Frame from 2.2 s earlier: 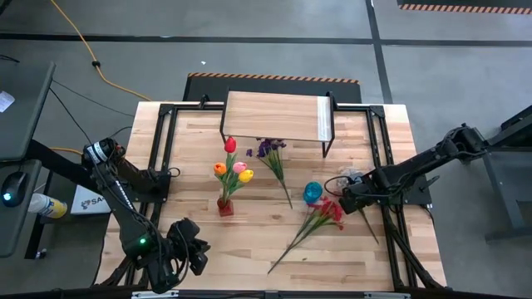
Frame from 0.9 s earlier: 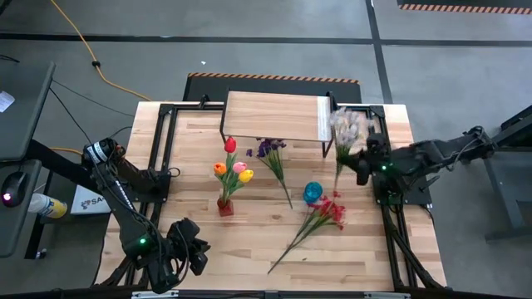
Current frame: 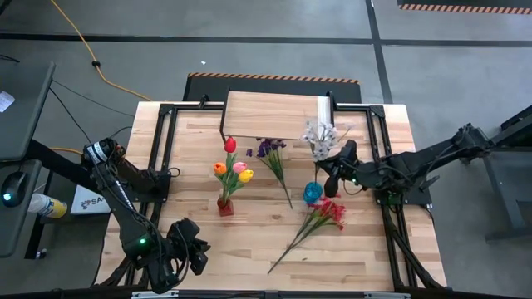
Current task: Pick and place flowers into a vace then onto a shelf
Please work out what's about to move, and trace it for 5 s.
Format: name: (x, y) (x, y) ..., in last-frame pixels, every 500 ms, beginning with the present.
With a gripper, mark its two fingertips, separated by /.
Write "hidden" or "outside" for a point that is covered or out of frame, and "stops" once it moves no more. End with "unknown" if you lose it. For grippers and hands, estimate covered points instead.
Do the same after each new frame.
white flower bunch: (321, 150) (319, 150) (315, 158) (313, 170) (312, 169) (311, 168) stops
robot's left gripper: (207, 244)/(211, 248) (207, 244)/(211, 248) (207, 244)/(210, 248) (207, 245)/(210, 248) (211, 250)/(214, 254) (225, 259)/(227, 263) (244, 284)/(245, 289) (251, 294)/(251, 297) (252, 291)/(252, 295) (267, 290)/(269, 297) (277, 272)/(280, 276)
robot's right gripper: (314, 159)/(314, 159) (314, 161)/(314, 161) (311, 170)/(313, 166) (317, 196)/(318, 186) (327, 219)/(325, 210) (324, 228)/(320, 218) (334, 221)/(327, 210) (340, 226)/(331, 212) (346, 235)/(335, 222) (346, 236)/(335, 222) (348, 239)/(337, 226)

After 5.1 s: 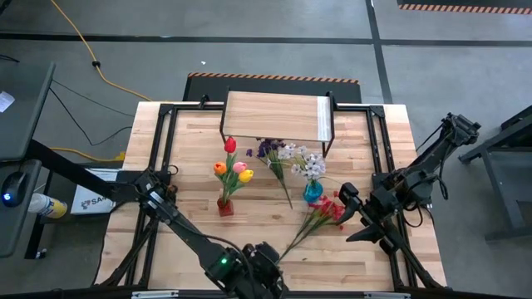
red flower bunch: (313, 227) (313, 227) (313, 227) (313, 227) (313, 227) (312, 227) (311, 226) (312, 226) (313, 227) (318, 233) (321, 248)
robot's left gripper: (279, 268)/(283, 273) (290, 258)/(294, 263) (288, 258)/(292, 262) (288, 248)/(292, 252) (285, 254)/(288, 258) (285, 254)/(289, 258) (280, 250)/(284, 253) (280, 247)/(283, 251) (277, 248)/(280, 252) (286, 257)/(286, 257) (287, 269)/(287, 269)
robot's right gripper: (348, 240)/(337, 226) (351, 244)/(339, 231) (349, 246)/(337, 233) (347, 246)/(336, 233) (345, 245)/(334, 232) (342, 241)/(332, 228) (337, 235)/(328, 222) (332, 230)/(324, 216) stops

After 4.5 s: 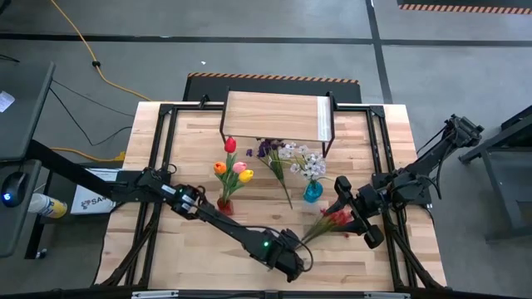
red flower bunch: (318, 233) (321, 248) (320, 248) (320, 248) (320, 248) (320, 248) (321, 249) (324, 252) (328, 252) (330, 249) (335, 243)
robot's left gripper: (286, 257)/(286, 257) (287, 269)/(287, 269) (287, 261)/(289, 265) (295, 247)/(303, 259) (293, 253)/(302, 268) (292, 262)/(299, 275) (289, 264)/(291, 268) (292, 267)/(293, 269) (300, 267)/(300, 267) (302, 263)/(302, 263) (305, 261)/(305, 261)
robot's right gripper: (331, 230)/(324, 216) (332, 229)/(324, 215) (335, 226)/(327, 212) (336, 227)/(327, 213) (335, 227)/(327, 214) (334, 227)/(326, 213) (334, 227)/(326, 213) (332, 225)/(325, 212) (332, 225)/(325, 212) (337, 228)/(328, 215) (367, 211)/(354, 198)

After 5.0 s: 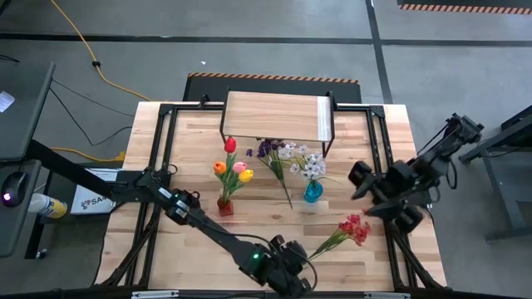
red flower bunch: (335, 243) (337, 233) (326, 209) (323, 186) (342, 171) (351, 168) (352, 168) (364, 167) (372, 168) (369, 165) (378, 155)
robot's left gripper: (305, 261)/(305, 261) (303, 261)/(303, 261) (291, 246)/(291, 246) (284, 223)/(284, 223) (299, 209)/(299, 209) (306, 207)/(306, 207) (308, 208)/(308, 208) (319, 204)/(319, 204) (326, 204)/(326, 204) (325, 204)/(325, 204) (324, 218)/(328, 227)
robot's right gripper: (367, 211)/(354, 198) (396, 199)/(380, 187) (402, 207)/(385, 195) (376, 205)/(363, 192) (335, 217)/(327, 203) (333, 212)/(324, 198) (331, 202)/(322, 188) (331, 201)/(322, 187) (330, 199)/(322, 185) (326, 192)/(325, 192) (337, 176)/(337, 176)

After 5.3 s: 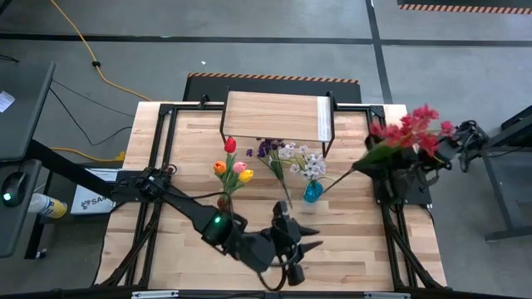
red flower bunch: (395, 144) (387, 142) (366, 151) (381, 132) (387, 128) (379, 141) (370, 147) (359, 152) (352, 156) (349, 158) (347, 161)
robot's left gripper: (320, 232)/(323, 243) (314, 244)/(316, 251) (312, 242)/(314, 250) (309, 245)/(312, 252) (306, 243)/(309, 251) stops
robot's right gripper: (352, 166)/(352, 166) (350, 161)/(350, 161) (338, 167)/(338, 167) (355, 144)/(355, 144) (354, 153)/(354, 153) (345, 159)/(345, 159) (340, 163)/(340, 163) (333, 163)/(333, 163) (325, 170)/(325, 170) (323, 176)/(324, 173) (322, 183)/(324, 171)

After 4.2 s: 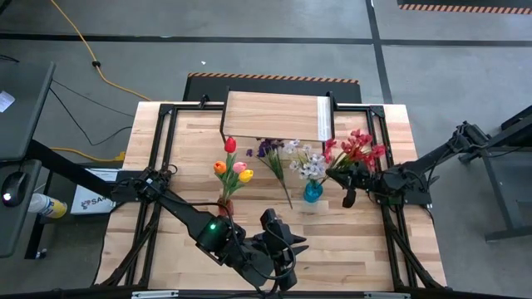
robot's left gripper: (306, 240)/(309, 247) (306, 240)/(309, 247) (306, 241)/(308, 248) (306, 241)/(308, 248) (305, 247)/(308, 254) (288, 260)/(291, 266) (266, 281)/(270, 286) (266, 278)/(271, 282) (282, 255)/(287, 258) (302, 242)/(307, 245) (305, 233)/(309, 235)
robot's right gripper: (324, 171)/(324, 171) (323, 178)/(324, 172) (324, 185)/(326, 172) (337, 182)/(337, 169) (359, 190)/(356, 178) (381, 213)/(373, 207) (425, 198)/(408, 193) (453, 181)/(436, 174) (458, 172)/(442, 164) (469, 170)/(451, 161) (498, 178)/(479, 171)

